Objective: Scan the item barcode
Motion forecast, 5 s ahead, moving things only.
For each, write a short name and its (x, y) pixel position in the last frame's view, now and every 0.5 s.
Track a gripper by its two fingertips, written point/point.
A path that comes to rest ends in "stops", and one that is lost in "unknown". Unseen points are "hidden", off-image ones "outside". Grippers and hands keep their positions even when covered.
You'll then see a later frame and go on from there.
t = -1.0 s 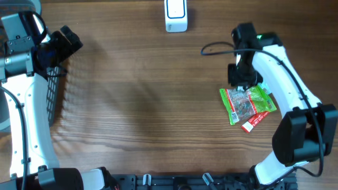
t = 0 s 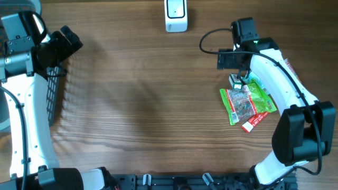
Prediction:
robot's left gripper: (54, 56)/(77, 38) (54, 56)/(77, 38) (54, 56)/(77, 38) (54, 56)/(77, 38) (54, 56)/(77, 38) (54, 56)/(77, 38) (54, 56)/(77, 38) (54, 56)/(77, 38) (54, 56)/(77, 38) (54, 56)/(77, 38) (35, 54)/(63, 35)
robot's right gripper: (222, 60)/(248, 61) (221, 47)/(246, 49) (236, 25)/(267, 29) (285, 34)/(329, 41) (311, 106)/outside (296, 94)/(331, 102) (258, 90)/(287, 92) (241, 97)/(269, 96) stops

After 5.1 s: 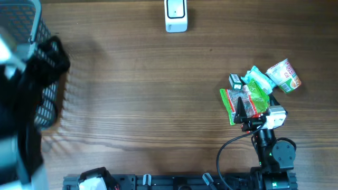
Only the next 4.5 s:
robot's left gripper: (26, 58)/(57, 39) (27, 90)/(62, 75) (59, 116)/(89, 106) (63, 94)/(95, 97) (78, 94)/(105, 94) (84, 103)/(109, 98) stops

